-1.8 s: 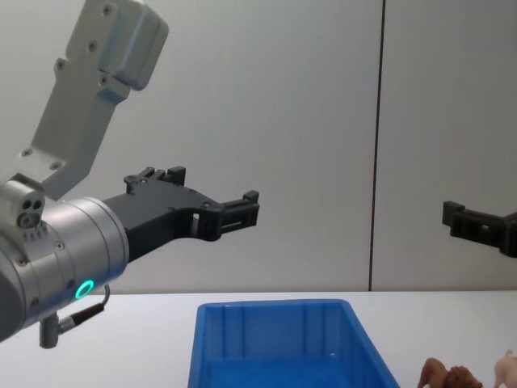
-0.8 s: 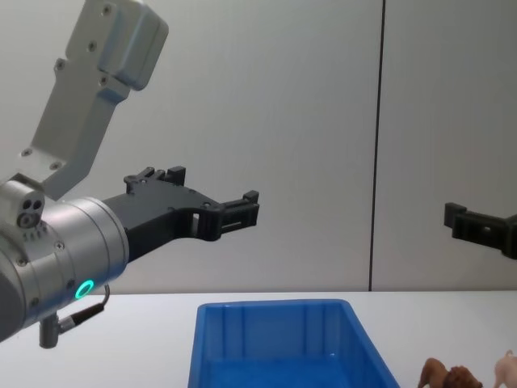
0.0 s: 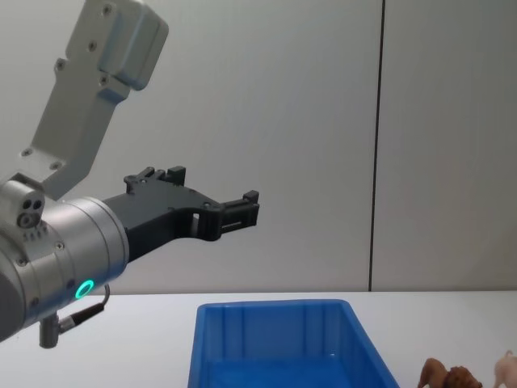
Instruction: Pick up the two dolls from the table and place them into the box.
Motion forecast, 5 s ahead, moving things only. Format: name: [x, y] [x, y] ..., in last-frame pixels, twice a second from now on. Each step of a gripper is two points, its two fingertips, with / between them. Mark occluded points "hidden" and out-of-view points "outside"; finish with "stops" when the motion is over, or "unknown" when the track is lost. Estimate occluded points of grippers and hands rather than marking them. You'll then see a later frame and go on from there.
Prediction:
pink toy pig: [511, 376] [511, 376] [511, 376] [511, 376] [511, 376] [510, 376] [508, 365] [504, 336] [493, 264] [446, 198] [397, 233]
right gripper: outside outside [511, 337]/[515, 327] [492, 356]/[515, 345] [480, 370]/[515, 359] [482, 374]/[515, 365] [485, 361]/[511, 356] [479, 328]/[505, 323] [464, 251]/[492, 247] [418, 183]/[447, 179] [367, 217]/[390, 214]

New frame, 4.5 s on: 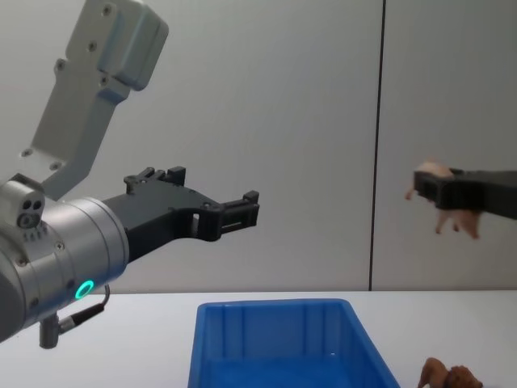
pink toy pig: [446, 198] [397, 233] [349, 282] [304, 371] [258, 384] stops
right gripper: [418, 183]/[447, 179] [367, 217]/[390, 214] [322, 251]/[343, 249] [299, 283]/[331, 278] [292, 285]/[333, 278] [331, 251]/[375, 247] [385, 263]/[433, 258] [421, 311]/[472, 304] [430, 337]/[479, 330] [439, 362]/[487, 356] [448, 386]/[494, 382]

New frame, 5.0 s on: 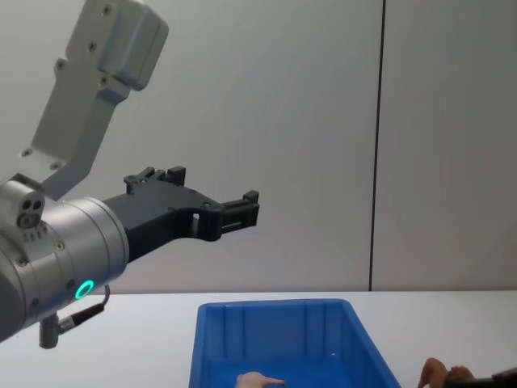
brown toy lion: [449, 380] [449, 380] [447, 380] [443, 379] [442, 372] [445, 313] [417, 300] [381, 302] [341, 316] [295, 351] [250, 386]
right gripper: [448, 386]/[494, 382] [442, 386]/[491, 383] [435, 386]/[478, 386] [429, 386]/[458, 386] [425, 386]/[451, 382] [427, 332]/[452, 324] [399, 317]/[422, 309] [363, 315]/[384, 307] [336, 314]/[360, 304] [322, 312]/[358, 299] [309, 310]/[355, 294]

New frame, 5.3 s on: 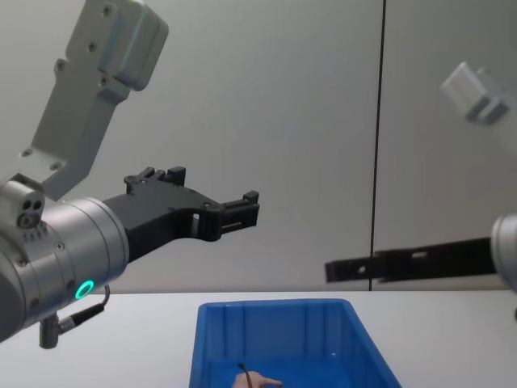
left gripper: [179, 179]/[253, 207] [179, 179]/[253, 207] [164, 175]/[238, 202] [101, 203]/[178, 228] [61, 274]/[140, 299] [48, 348]/[125, 376] outside outside outside outside outside
right gripper: [329, 272]/[377, 260] [385, 251]/[431, 244] [432, 256]/[474, 252] [446, 258]/[486, 256] [451, 259]/[491, 257] stops

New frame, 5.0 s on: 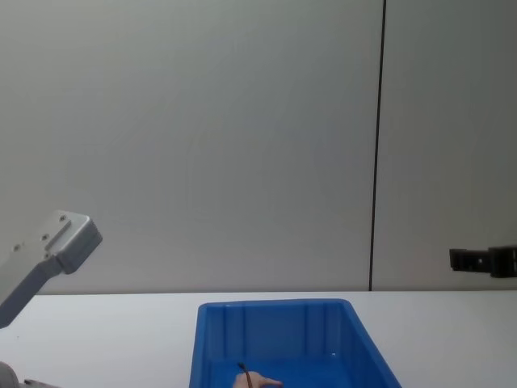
blue rounded toy: hidden hidden [101, 358] [132, 280] [189, 242] [248, 252] [306, 263] [355, 277] [368, 303] [380, 329] [389, 349]
left gripper: outside outside [89, 352]/[121, 362] [118, 275]/[150, 282] [178, 238]/[206, 242] [238, 247]/[264, 253] [299, 256]/[322, 264] [349, 263]/[371, 273] [358, 267]/[382, 278] [368, 270]/[393, 282] [371, 271]/[401, 284]

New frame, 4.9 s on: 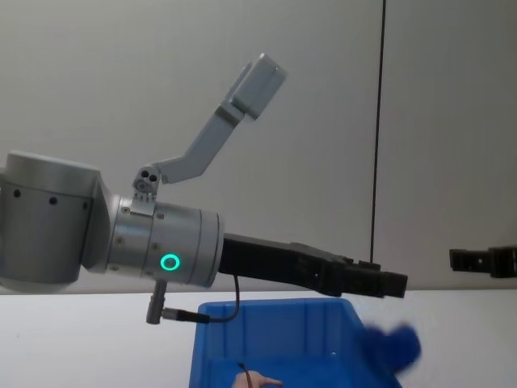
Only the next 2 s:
left gripper: [375, 273]/[402, 285] [355, 262]/[396, 280] [326, 248]/[377, 269] [285, 230]/[339, 251] [244, 212]/[301, 233]
right gripper: [452, 259]/[493, 257] [452, 259]/[493, 257] [452, 256]/[494, 254] [451, 248]/[497, 248] [451, 240]/[501, 241]

